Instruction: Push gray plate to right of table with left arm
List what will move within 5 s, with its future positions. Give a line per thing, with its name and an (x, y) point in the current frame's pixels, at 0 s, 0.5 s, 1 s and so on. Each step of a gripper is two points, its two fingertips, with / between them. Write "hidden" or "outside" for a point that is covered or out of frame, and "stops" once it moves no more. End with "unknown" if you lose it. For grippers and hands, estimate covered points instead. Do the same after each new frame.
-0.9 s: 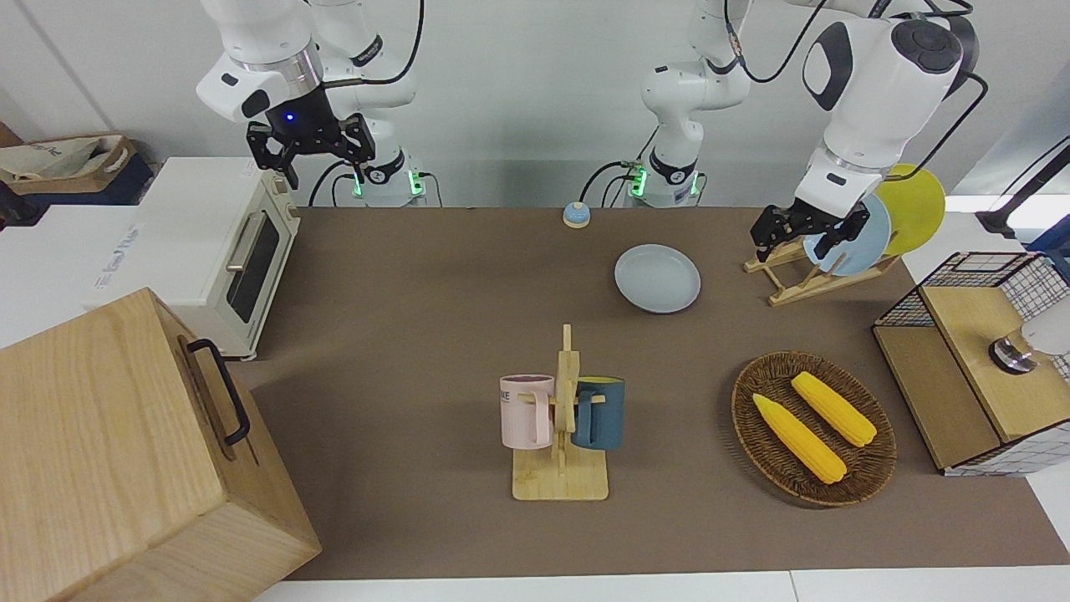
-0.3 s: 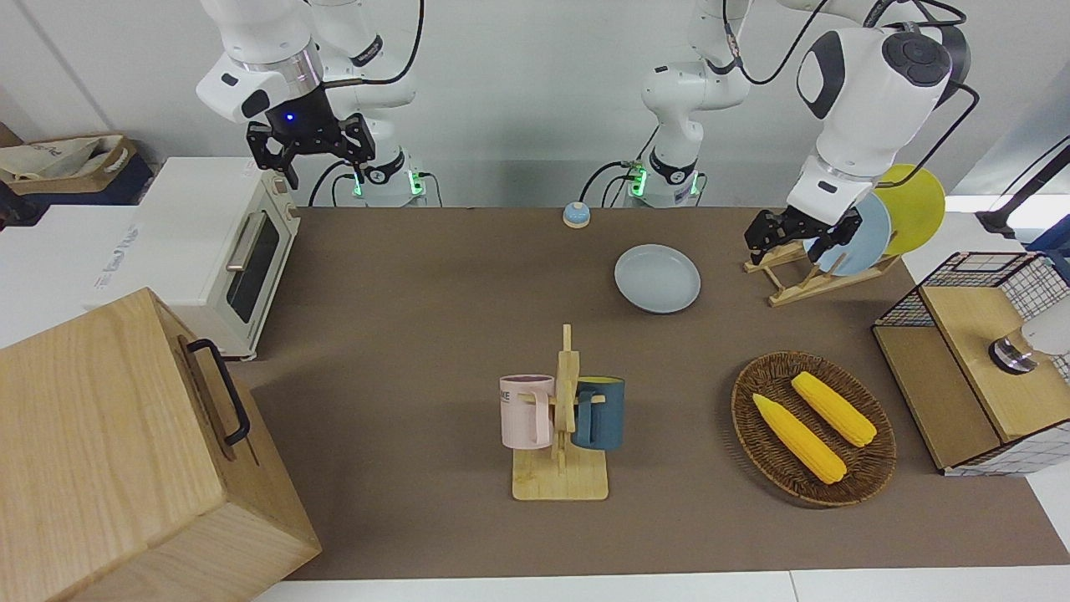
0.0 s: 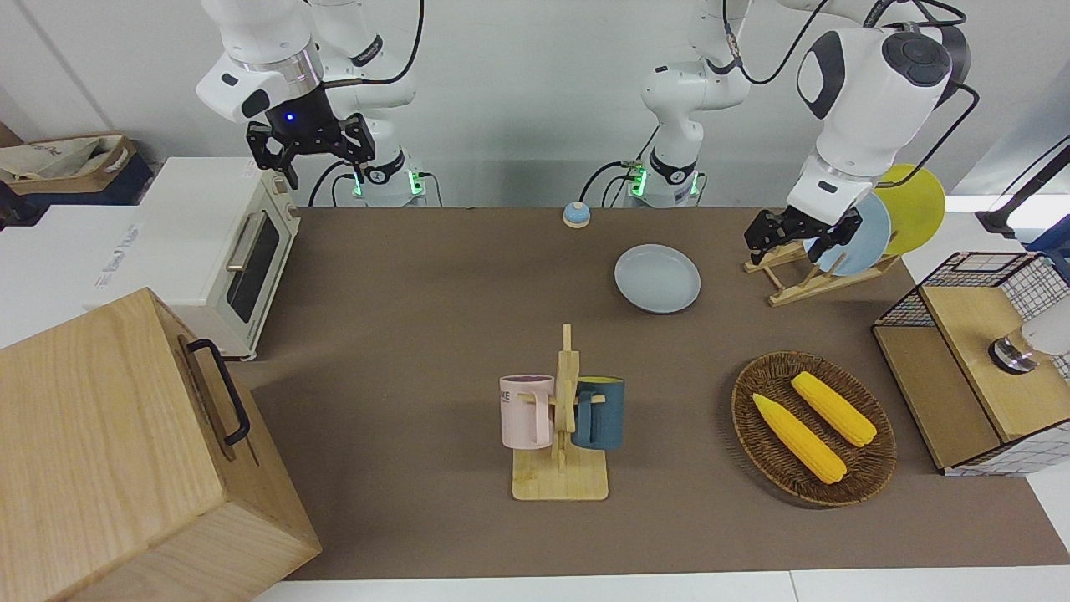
robot's left gripper: (757, 260)/(810, 257) (749, 262)/(800, 259) (735, 265)/(784, 263) (721, 273)/(768, 271) (705, 283)/(749, 282) (694, 282)/(736, 282) (685, 280)/(726, 281) (683, 280)/(722, 282) (690, 284)/(701, 285) (693, 284)/(695, 284) (671, 282)/(672, 282)

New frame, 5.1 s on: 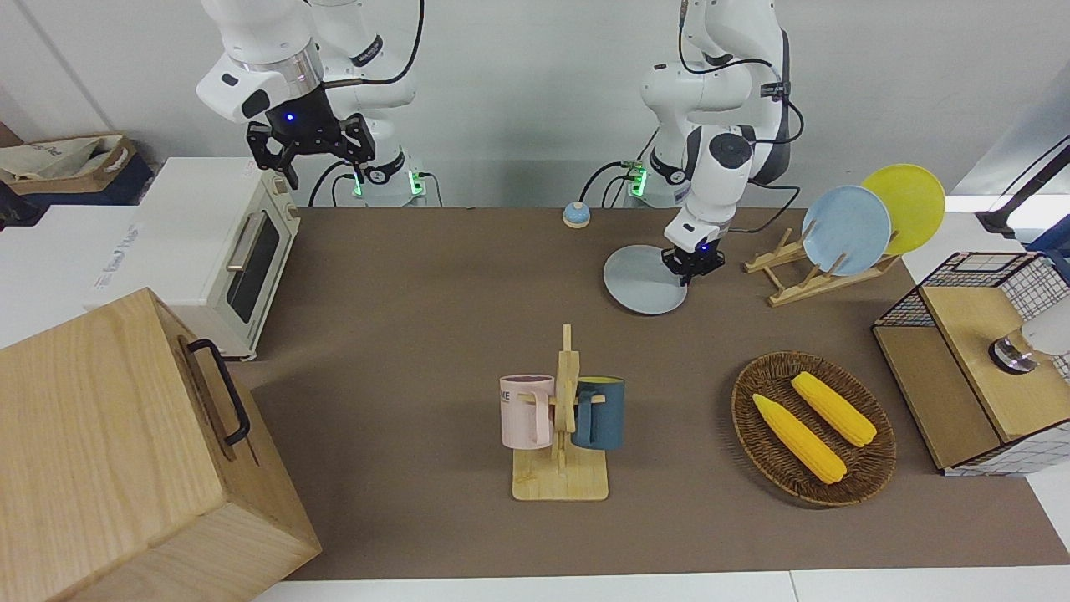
gray plate: (645, 279) (608, 278) (574, 280) (541, 282) (507, 286) (499, 288) (479, 290) stops
robot's left gripper: (667, 281)/(669, 281) (645, 279)/(646, 279) (610, 279)/(611, 279) (571, 281)/(572, 281) (539, 283)/(540, 282) (523, 283)/(525, 283) (505, 289)/(528, 284) (503, 289)/(542, 279) (535, 286)/(578, 276) (587, 268)/(633, 260) (667, 256)/(719, 250)

